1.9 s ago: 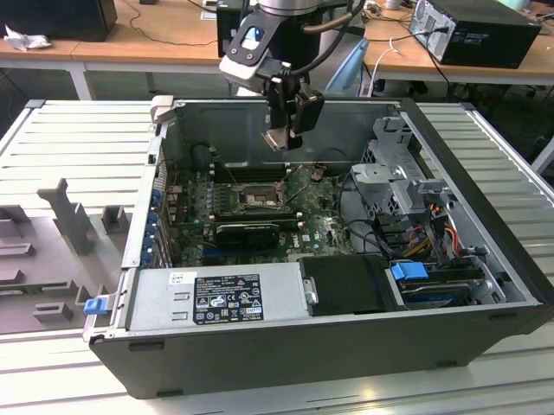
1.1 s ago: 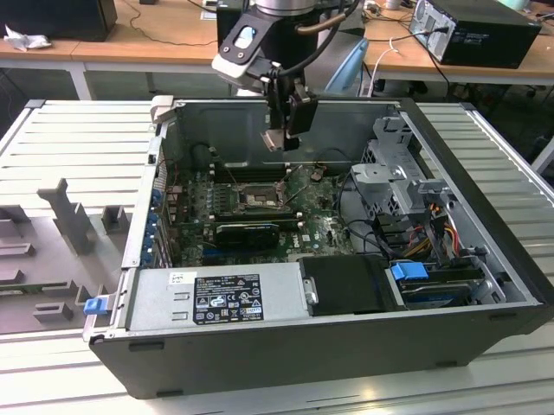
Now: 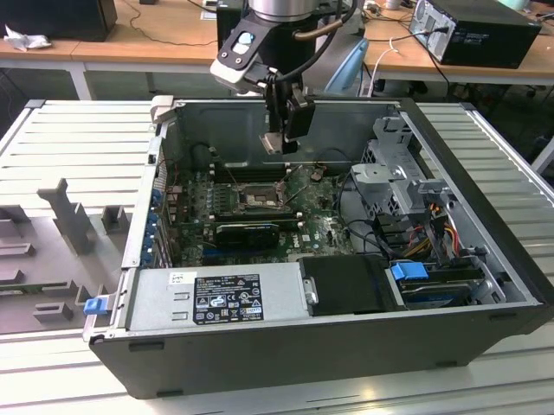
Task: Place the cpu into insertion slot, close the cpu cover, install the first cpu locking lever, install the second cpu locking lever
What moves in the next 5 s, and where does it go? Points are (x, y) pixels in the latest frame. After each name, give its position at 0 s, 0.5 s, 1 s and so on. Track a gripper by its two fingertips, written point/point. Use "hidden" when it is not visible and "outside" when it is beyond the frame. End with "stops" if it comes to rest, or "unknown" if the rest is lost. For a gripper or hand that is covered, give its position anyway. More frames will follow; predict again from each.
silver CPU chip: (277, 142) (277, 143) (277, 145) (276, 147) (276, 148) (276, 149) (276, 151) (276, 152) (276, 154) stops
gripper: (288, 154)/(277, 136) (288, 156)/(277, 138) (287, 158)/(277, 140) (287, 159)/(277, 141) (287, 160)/(277, 142) (287, 161)/(277, 143) (287, 163)/(276, 145) (287, 165)/(276, 147) (286, 166)/(276, 148) stops

